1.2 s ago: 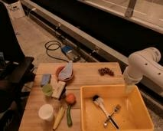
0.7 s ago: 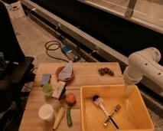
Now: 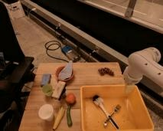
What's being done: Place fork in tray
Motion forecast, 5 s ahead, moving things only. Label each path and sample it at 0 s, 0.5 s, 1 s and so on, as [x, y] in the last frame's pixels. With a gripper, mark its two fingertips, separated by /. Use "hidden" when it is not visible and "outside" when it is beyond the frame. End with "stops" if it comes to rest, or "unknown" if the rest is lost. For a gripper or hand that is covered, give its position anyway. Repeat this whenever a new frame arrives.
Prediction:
robot's right gripper: [126, 93]/[122, 78] [126, 93]/[122, 78] [126, 93]/[122, 78] [126, 96]/[120, 80] [125, 112]/[117, 96] [126, 121]/[115, 104] [125, 121]/[114, 105] [121, 118]/[112, 103] [121, 118]/[114, 105] [119, 112]/[117, 109] [121, 110]/[120, 109]

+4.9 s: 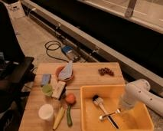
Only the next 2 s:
metal fork: [112, 114] [118, 107] [122, 104] [119, 106] [118, 107]
robot's right gripper: [120, 111]/[119, 110] [128, 106]/[127, 104] [134, 102]/[133, 101] [131, 104]/[130, 103] [128, 112]/[125, 104]

